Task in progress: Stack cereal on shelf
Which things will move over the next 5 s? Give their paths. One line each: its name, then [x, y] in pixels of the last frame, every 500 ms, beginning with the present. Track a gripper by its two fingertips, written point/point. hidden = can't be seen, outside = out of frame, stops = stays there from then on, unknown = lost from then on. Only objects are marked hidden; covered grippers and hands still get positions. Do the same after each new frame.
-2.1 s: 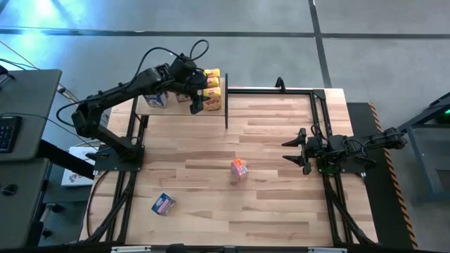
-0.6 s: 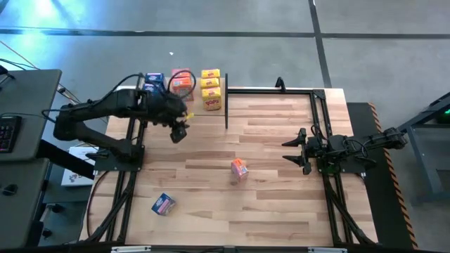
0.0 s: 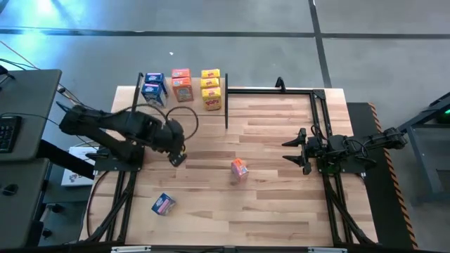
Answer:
blue cereal box: [163, 204] [163, 204] [163, 204] hidden hidden hidden hidden hidden [169, 182] [170, 168] [171, 144]
robot's left gripper: [173, 143]/[180, 151] [166, 164]/[176, 174] [160, 183]/[173, 193] [156, 194]/[169, 203] [156, 196]/[169, 206] [158, 198]/[169, 207] [159, 200]/[166, 206] [161, 200]/[166, 205] [163, 185]/[166, 191] [162, 162]/[164, 169] [165, 138]/[166, 145]

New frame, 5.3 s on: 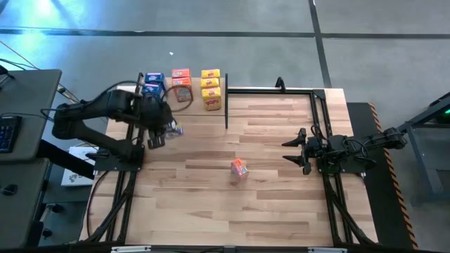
blue cereal box: [172, 129] [164, 117] [158, 107] [156, 106] [154, 105] [154, 104] stops
robot's left gripper: [164, 123]/[165, 129] [155, 106]/[156, 113] [149, 103]/[151, 110] [145, 102]/[146, 108] [146, 103]/[147, 110] [148, 101]/[148, 108] [150, 98]/[150, 105] [150, 98]/[150, 105] [151, 98]/[151, 105] stops

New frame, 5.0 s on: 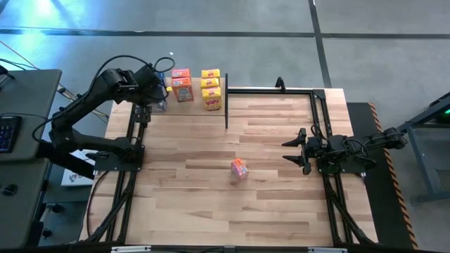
robot's left gripper: [150, 95]/[150, 107] [146, 92]/[147, 105] [142, 92]/[145, 104] [157, 100]/[160, 112] [168, 112]/[170, 125] [183, 124]/[184, 136] [194, 133]/[193, 146] [195, 133]/[197, 146] [192, 128]/[198, 139] [197, 130]/[203, 141] [197, 131]/[202, 142]

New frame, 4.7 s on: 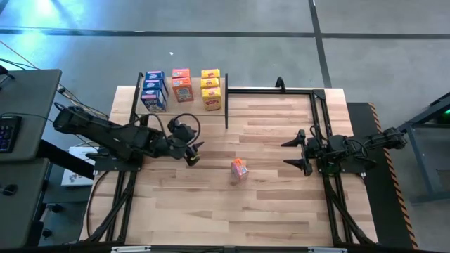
robot's left gripper: [197, 132]/[203, 142] [195, 129]/[200, 140] [186, 122]/[191, 134] [183, 120]/[188, 132] [183, 121]/[188, 132] [183, 120]/[188, 132] [185, 119]/[190, 131] [187, 118]/[191, 130] [187, 117]/[192, 133] [188, 122]/[193, 138] [189, 124]/[193, 141]
robot's right gripper: [283, 161]/[281, 146] [288, 150]/[285, 137] [287, 142]/[285, 128] [264, 141]/[269, 131] [245, 152]/[255, 142] [238, 168]/[248, 158] [237, 174]/[247, 164] [239, 174]/[248, 165] [240, 173]/[246, 166] [235, 174]/[240, 166] [235, 173]/[241, 165]

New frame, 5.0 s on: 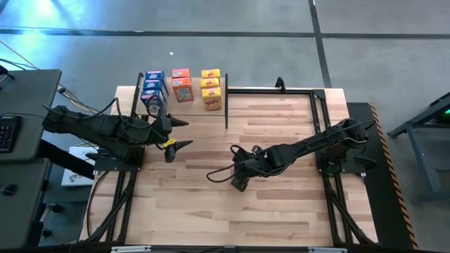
robot's left gripper: [189, 124]/[193, 141] [189, 124]/[193, 140] [189, 124]/[193, 140] [189, 124]/[193, 140] [189, 124]/[193, 140] [190, 123]/[194, 140] [190, 122]/[194, 139] [196, 131]/[199, 147] [200, 135]/[202, 152] stops
robot's right gripper: [235, 173]/[241, 165] [236, 175]/[241, 167] [235, 173]/[240, 166] [237, 175]/[242, 167] [239, 175]/[243, 169] [239, 175]/[242, 170] [229, 168]/[231, 162] [224, 159]/[225, 153] [224, 162]/[225, 156] [229, 165]/[230, 159] [229, 165]/[229, 160]

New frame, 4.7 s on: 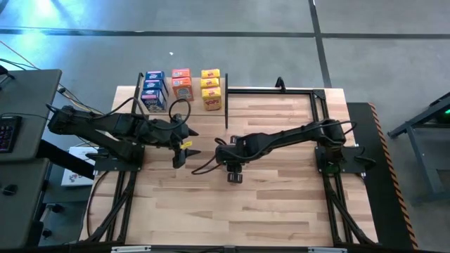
robot's left gripper: [198, 135]/[200, 151] [198, 135]/[200, 151] [198, 135]/[200, 151] [198, 135]/[200, 151] [202, 136]/[203, 153] [216, 143]/[216, 160] [222, 151]/[221, 167] [222, 151]/[222, 167] [223, 150]/[223, 166] [226, 151]/[226, 167] [227, 153]/[227, 169]
robot's right gripper: [229, 166]/[230, 160] [229, 165]/[229, 159] [229, 169]/[230, 159] [229, 166]/[230, 156] [237, 158]/[238, 146] [251, 143]/[254, 131] [257, 144]/[262, 131] [267, 149]/[271, 137] [276, 155]/[277, 144] [281, 157]/[281, 147] [279, 165]/[278, 155]

